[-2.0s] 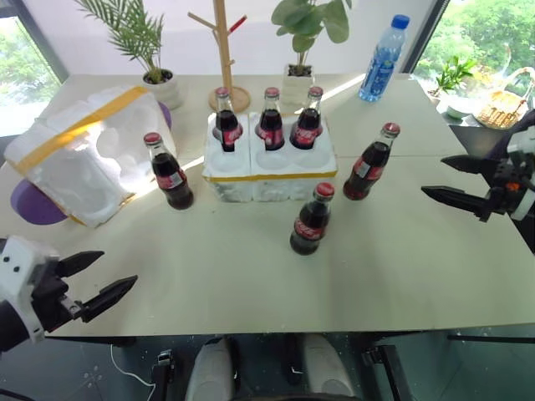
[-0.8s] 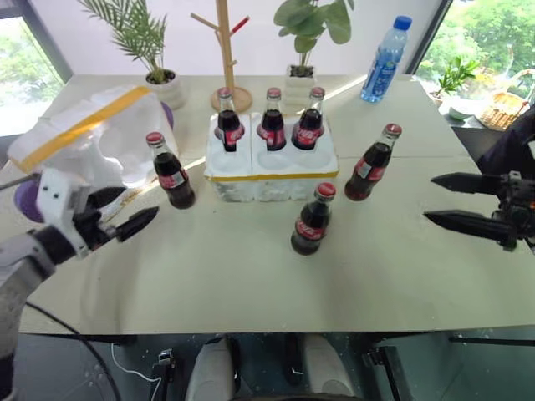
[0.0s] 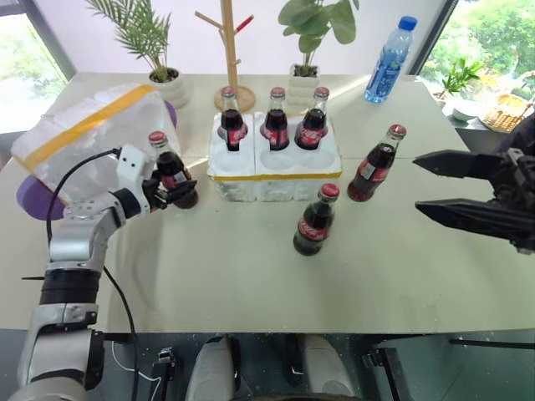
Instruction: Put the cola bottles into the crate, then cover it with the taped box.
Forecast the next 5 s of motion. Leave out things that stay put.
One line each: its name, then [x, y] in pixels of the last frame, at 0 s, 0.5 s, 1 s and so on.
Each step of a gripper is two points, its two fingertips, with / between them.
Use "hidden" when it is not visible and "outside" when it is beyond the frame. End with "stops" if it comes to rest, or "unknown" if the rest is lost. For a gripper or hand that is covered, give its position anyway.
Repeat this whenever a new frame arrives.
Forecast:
glass cola bottle: [175, 173] [157, 106] [227, 129] [232, 150] [232, 154] [237, 154] [235, 154] [227, 154] stops
glass cola bottle: [315, 222] [321, 221] [318, 222] [320, 222] [318, 221] [319, 221] [318, 217] [329, 86] [291, 118] [275, 141] [274, 147]
left gripper: [173, 170]/[197, 181] [171, 109]/[192, 134] [233, 130]/[250, 151] [241, 142]/[259, 162] [216, 114]/[225, 149] [231, 200]/[234, 244] [231, 180]/[241, 218] [211, 150]/[229, 184] [211, 147]/[230, 181] [223, 150]/[240, 186] [249, 156]/[262, 196]
right gripper: [412, 161]/[414, 206] [404, 150]/[400, 192] [404, 146]/[393, 180] [403, 148]/[389, 183] [400, 176]/[384, 210] [343, 213]/[327, 242] [322, 204]/[294, 225] [322, 83]/[291, 100] [287, 121]/[263, 134] [292, 144]/[272, 155] [344, 155]/[324, 167]

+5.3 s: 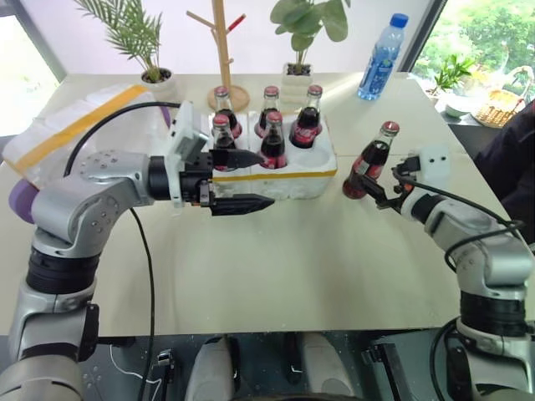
glass cola bottle: [368, 164] [386, 123] [362, 107] [327, 134] [315, 148] [309, 148] [316, 147] stops
white foam box with yellow tape: [92, 152] [89, 153] [90, 152] [91, 151] [90, 152] [88, 155] [93, 148] [100, 146] [121, 29] [169, 28] [224, 63]
left gripper: [264, 160]/[275, 201] [255, 155]/[268, 195] [250, 151]/[264, 190] [249, 149]/[263, 188] [167, 168]/[188, 205] [33, 200]/[63, 233] [32, 191]/[59, 219] [52, 186]/[66, 204] [78, 69]/[89, 80] [114, 54]/[123, 65] [151, 71]/[158, 83]
right gripper: [375, 162]/[354, 175] [386, 112]/[365, 124] [362, 98]/[337, 110] [326, 127]/[302, 140] [341, 140]/[327, 166] [380, 139]/[380, 184] [377, 117]/[379, 168] [382, 116]/[379, 168] [398, 126]/[386, 167] [402, 129]/[388, 166] [402, 130]/[387, 166]

